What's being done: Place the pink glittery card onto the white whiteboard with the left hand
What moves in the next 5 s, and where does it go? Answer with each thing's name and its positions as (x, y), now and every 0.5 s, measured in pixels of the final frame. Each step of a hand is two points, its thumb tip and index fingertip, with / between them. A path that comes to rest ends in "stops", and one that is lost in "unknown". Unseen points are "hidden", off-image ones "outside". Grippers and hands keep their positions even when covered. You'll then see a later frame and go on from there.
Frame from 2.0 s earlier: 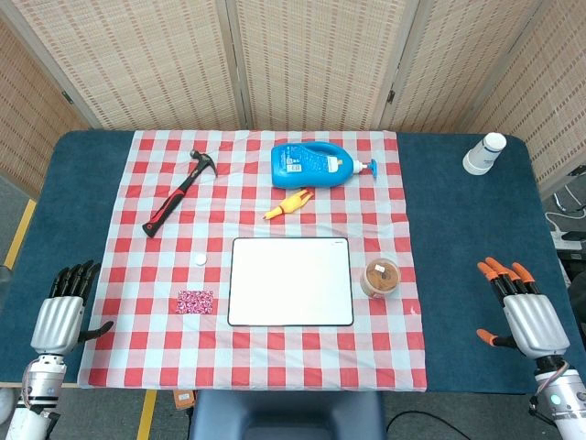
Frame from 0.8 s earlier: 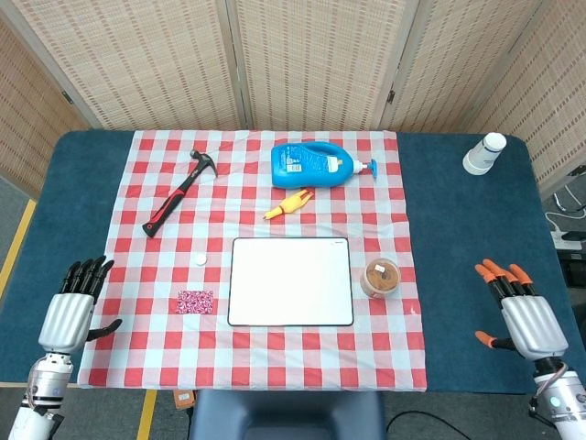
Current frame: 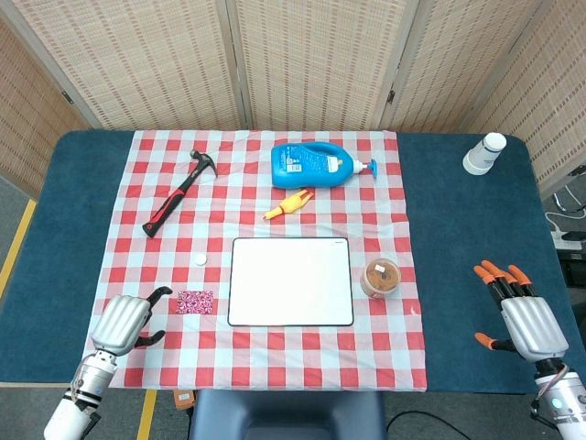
pink glittery card: (195, 302) (195, 302) (195, 302) (195, 302) (195, 302) (195, 302) (195, 302) (195, 302) (195, 302) (196, 301) (213, 295)
left robot hand: (164, 332)/(171, 291) (190, 327)/(196, 293) (193, 319)/(194, 288) (194, 318)/(193, 288) (197, 319)/(198, 288) (192, 317)/(193, 287) (192, 317)/(193, 287) (192, 318)/(194, 290) (191, 317)/(193, 290) (192, 314)/(193, 289) (208, 307)/(209, 282)

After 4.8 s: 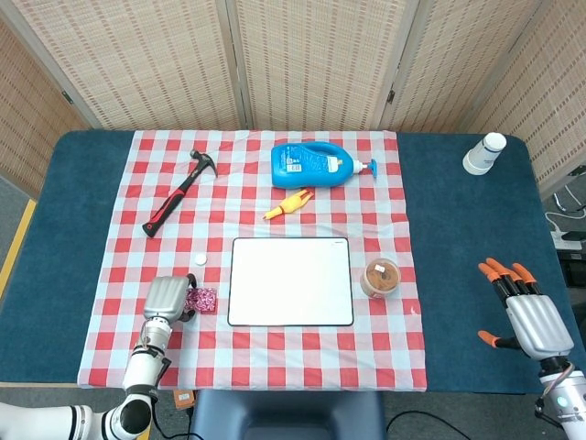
pink glittery card: (199, 300) (235, 288) (267, 279) (276, 280) stops
small white round magnet: (201, 259) (201, 259) (201, 259) (201, 259) hidden hidden (201, 259) (201, 259) (201, 259) (202, 258) (229, 261)
left robot hand: (193, 312)/(194, 287) (230, 299)/(232, 275) (263, 290)/(265, 263) (270, 291)/(273, 250) (236, 279)/(238, 249) (211, 271)/(212, 248) (205, 269)/(205, 249) (202, 269)/(201, 250) (201, 268)/(200, 252) (201, 265)/(200, 251) (229, 268)/(228, 254)

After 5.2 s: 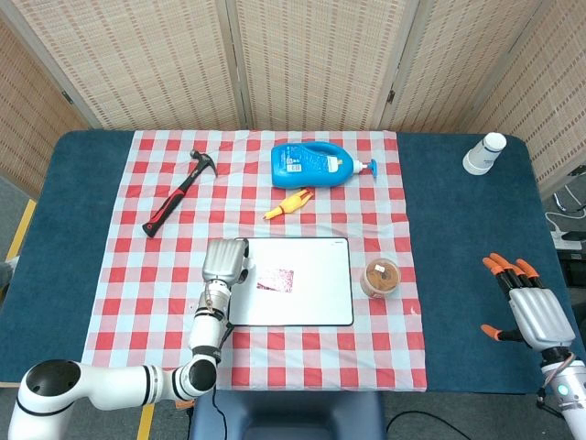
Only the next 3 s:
small white round magnet: (246, 263) (268, 277) (275, 281) stops
left robot hand: (246, 270)/(246, 256) (266, 284)/(268, 269) (277, 288)/(276, 273) (281, 285)/(278, 271) (283, 282)/(278, 269) (281, 285)/(277, 262) (245, 257)/(243, 246)

